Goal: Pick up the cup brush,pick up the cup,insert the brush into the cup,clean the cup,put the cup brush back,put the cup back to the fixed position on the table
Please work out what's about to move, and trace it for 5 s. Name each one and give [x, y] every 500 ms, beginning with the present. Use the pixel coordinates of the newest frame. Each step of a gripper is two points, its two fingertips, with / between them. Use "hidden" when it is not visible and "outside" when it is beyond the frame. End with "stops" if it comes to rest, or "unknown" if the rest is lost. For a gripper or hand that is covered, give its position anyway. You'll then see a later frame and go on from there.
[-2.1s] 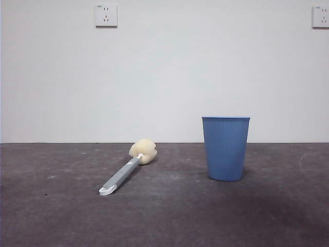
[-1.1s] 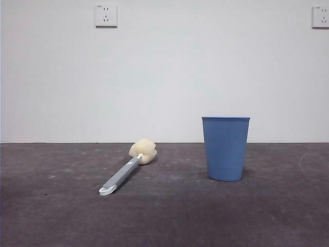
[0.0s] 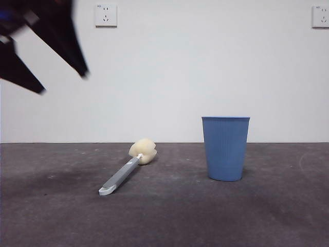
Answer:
cup brush with sponge head and grey handle: [130, 166] [130, 166] [130, 166] [127, 140] [121, 73] [89, 22] [77, 19] [77, 20] [77, 20] [89, 46] [113, 90]
blue ribbed plastic cup: [226, 148] [226, 148] [226, 148] [226, 148] [226, 148] [226, 148] [226, 148] [226, 148] [225, 147] [241, 132] [278, 129]
left gripper: [43, 92]/[86, 76] [95, 151]/[139, 156] [101, 174]/[137, 178] [105, 153]/[124, 157] [90, 85]/[102, 86] [50, 33]/[61, 32] [28, 28]/[40, 25] [26, 29]/[38, 27] [26, 29]/[38, 27] [21, 51]/[28, 51] [41, 93]/[44, 95]
right gripper: outside outside outside outside [291, 18]/[328, 31] [239, 95]/[285, 105] [207, 140]/[253, 145] [204, 148]/[247, 153] [207, 147]/[240, 150] [226, 137]/[257, 131] [277, 150]/[286, 124]

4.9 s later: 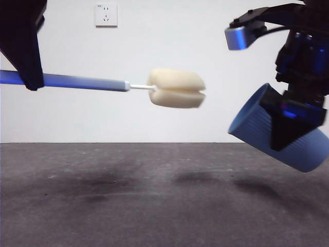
cup brush with sponge head and grey handle: [105, 85] [141, 110] [146, 134] [144, 128] [153, 133] [130, 125] [109, 120] [110, 150] [112, 164] stops
blue ribbed plastic cup: [279, 129] [276, 131] [264, 141] [262, 139] [255, 138] [284, 125] [294, 89] [270, 46] [260, 28] [244, 42] [230, 92]
left gripper: [31, 87]/[35, 90] [81, 116]/[78, 118] [86, 136]/[84, 139] [89, 128]/[87, 131] [99, 135]/[97, 139] [76, 131]/[76, 134] [72, 127]/[80, 130] [85, 160]/[96, 163] [91, 175]/[109, 176] [91, 153]/[112, 151] [73, 63]/[94, 55]
right gripper: [276, 149]/[288, 126] [281, 155]/[280, 116] [275, 169]/[263, 122] [274, 167]/[263, 121] [267, 166]/[256, 120] [287, 148]/[287, 113] [285, 101]/[307, 87] [253, 48]/[291, 47] [239, 25]/[283, 30] [223, 43]/[265, 48] [212, 94]/[248, 98]

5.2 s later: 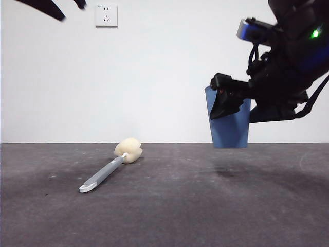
blue ribbed plastic cup: [229, 116] [223, 145] stops
left gripper: [63, 19]/[83, 8] [46, 1]/[67, 0] [46, 2]/[67, 0] [36, 9]/[56, 1] [29, 12]/[49, 1] [30, 9]/[49, 0] outside outside outside outside outside
right gripper: [211, 118]/[245, 121] [206, 147]/[239, 148] [213, 135]/[248, 137] [252, 88]/[293, 101] [287, 68]/[321, 89] [306, 65]/[328, 87] stops

